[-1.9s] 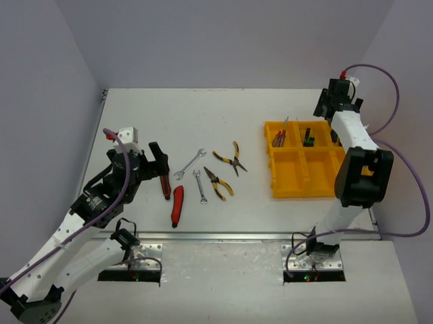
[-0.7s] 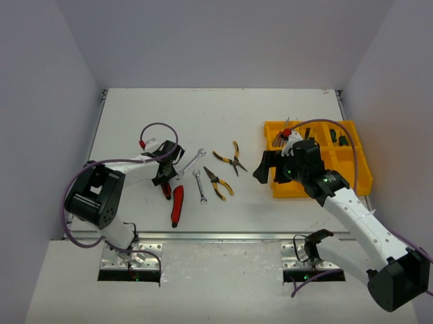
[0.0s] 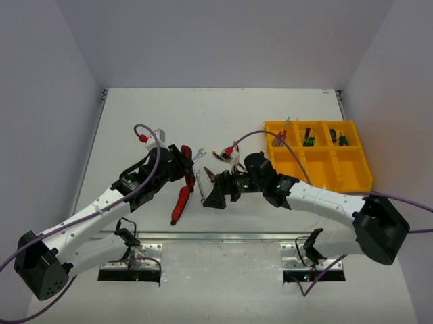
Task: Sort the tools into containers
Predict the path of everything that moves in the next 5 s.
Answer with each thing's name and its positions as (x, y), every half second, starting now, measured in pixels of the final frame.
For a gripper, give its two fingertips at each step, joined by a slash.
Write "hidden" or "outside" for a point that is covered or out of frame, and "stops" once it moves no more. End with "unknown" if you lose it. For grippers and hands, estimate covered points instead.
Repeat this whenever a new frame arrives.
red and black utility knife: (189, 169) (200, 173) (241, 166) (274, 171) (282, 173) stops
red utility knife: (181, 205) (181, 205) (181, 205) (181, 205) (181, 205) (182, 205) (189, 200) (206, 184) (223, 186) (280, 167) (277, 171)
robot's left gripper: (184, 164)/(189, 162) (199, 169)/(204, 167) (166, 159)/(188, 150) (158, 174)/(183, 169) (159, 178)/(183, 175) (168, 196)/(188, 196) (183, 199)/(190, 199) (207, 177)/(212, 176) (207, 182)/(225, 178) (164, 162)/(190, 158) (153, 169)/(180, 167)
robot's right gripper: (204, 204)/(215, 194) (196, 184)/(198, 183) (227, 178)/(229, 178) (278, 178)/(281, 178) (275, 177)/(292, 182) (269, 170)/(290, 174) (250, 177)/(268, 176) (211, 210)/(222, 199) (214, 193)/(216, 192) (279, 171)/(282, 172) (277, 170)/(284, 174)

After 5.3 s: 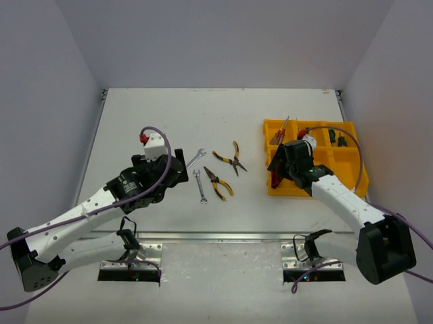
small silver wrench: (200, 187) (200, 187) (200, 187) (200, 187) (198, 187) (197, 187) (197, 187) (198, 187) (209, 185) (246, 175) (308, 167)
robot's left gripper: (153, 169)/(180, 167) (163, 176)/(188, 172) (151, 171)/(175, 161) (129, 169)/(156, 161) (131, 168)/(158, 162) (130, 167)/(157, 161) (128, 167)/(155, 161) (128, 167)/(155, 161) stops
robot's right gripper: (271, 165)/(289, 173) (258, 161)/(278, 163) (228, 184)/(246, 176) (194, 181)/(207, 175) (192, 182)/(196, 180) (193, 184)/(198, 182) (194, 189)/(198, 187) (198, 190)/(198, 190) (203, 184)/(203, 184) (247, 169)/(247, 169) (314, 167)/(314, 167)

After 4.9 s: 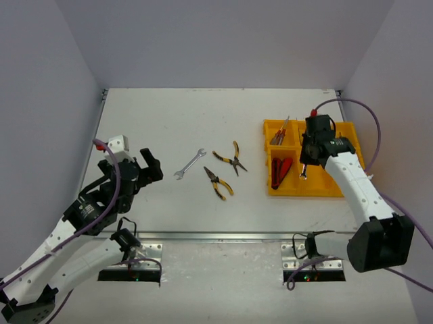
small silver wrench: (305, 165) (315, 175) (311, 174) stops
large silver wrench: (190, 164) (190, 164) (190, 164) (190, 164) (190, 164) (190, 164) (190, 164) (188, 162) (188, 170) (193, 179) (204, 175)
robot's left gripper: (131, 167)/(158, 162) (133, 167)/(160, 162) (164, 167)/(189, 168) (183, 158)/(204, 162) (181, 166)/(192, 169) (181, 166)/(193, 169) (182, 163)/(194, 166) (189, 161)/(190, 162) (183, 173)/(185, 173) (192, 176)/(194, 176) (204, 172)/(205, 172)
robot's right gripper: (306, 161)/(306, 161) (310, 167)/(325, 172) (290, 153)/(312, 159) (268, 163)/(287, 164) (267, 161)/(285, 160) (266, 162)/(283, 160) (265, 162)/(282, 160) (264, 163)/(280, 161) (250, 171)/(261, 168) (217, 186)/(228, 183) (205, 189)/(216, 186)

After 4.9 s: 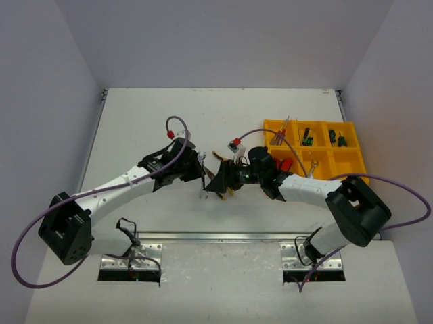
large silver wrench: (203, 176) (218, 171) (260, 157) (308, 170) (315, 177) (315, 177) hidden hidden hidden (315, 176) (315, 176)
yellow pliers with closed jaws: (218, 183) (218, 183) (218, 183) (218, 183) (218, 183) (218, 183) (218, 183) (218, 182) (230, 171) (282, 157) (348, 160)
robot's left gripper: (202, 173)/(203, 173) (208, 172)/(209, 172) (171, 145)/(196, 138) (154, 171)/(180, 172) (155, 168)/(180, 169) (144, 168)/(171, 166) (134, 166)/(161, 161) (138, 166)/(164, 162) (138, 165)/(165, 161) (136, 165)/(163, 160) (142, 164)/(169, 162)
robot's right gripper: (206, 189)/(216, 186) (206, 186)/(206, 186) (254, 167)/(254, 167) (308, 172)/(308, 172) (307, 169)/(320, 175) (269, 154)/(290, 155) (218, 174)/(227, 168) (219, 184)/(226, 179) (226, 185)/(226, 185) (315, 152)/(315, 152) (351, 166)/(351, 166)

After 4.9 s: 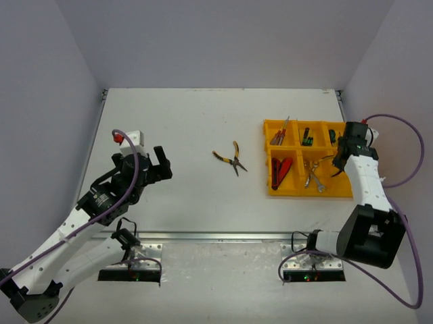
yellow pliers with closed jaws: (340, 162) (365, 156) (363, 158) (353, 165) (350, 169) stops
yellow pliers with spread handles: (232, 159) (232, 159) (232, 159) (232, 159) (232, 159) (232, 159) (232, 159) (227, 167) (221, 177) (223, 184) (251, 178)
robot's left gripper: (140, 165)/(167, 162) (144, 164)/(170, 162) (144, 164)/(170, 163) (147, 164)/(173, 163) (149, 167)/(175, 166) (188, 159)/(210, 149) (207, 157)/(223, 150) (214, 156)/(214, 156) (199, 160)/(200, 160) (207, 169)/(208, 169) (191, 159)/(212, 156)
robot's right gripper: (343, 168)/(343, 168) (364, 165)/(365, 165) (362, 168)/(363, 168) (353, 170)/(353, 170) (341, 161)/(358, 166) (265, 162)/(288, 162) (262, 180)/(283, 180) (254, 185)/(272, 182) (230, 189)/(242, 188) (216, 185)/(223, 181) (241, 175)/(242, 175)

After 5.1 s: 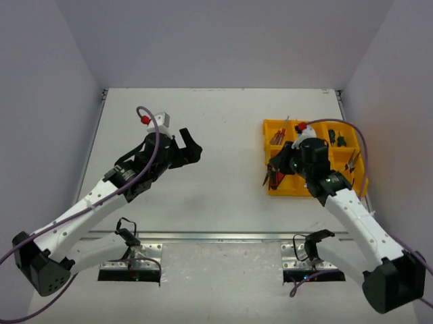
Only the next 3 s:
yellow pliers with spread handles: (272, 169) (337, 156) (348, 157) (347, 160) (343, 170) stops
robot's left gripper: (176, 152)/(199, 149) (154, 165)/(180, 165) (159, 166)/(183, 168) (158, 166)/(183, 168) (147, 166)/(173, 164) (108, 149)/(136, 139) (89, 164)/(115, 153)
robot's right gripper: (270, 161)/(272, 161) (345, 151)/(347, 152) (352, 147)/(354, 148) (345, 145)/(359, 149) (309, 133)/(335, 138) (316, 159)/(345, 162) (327, 185)/(359, 186)

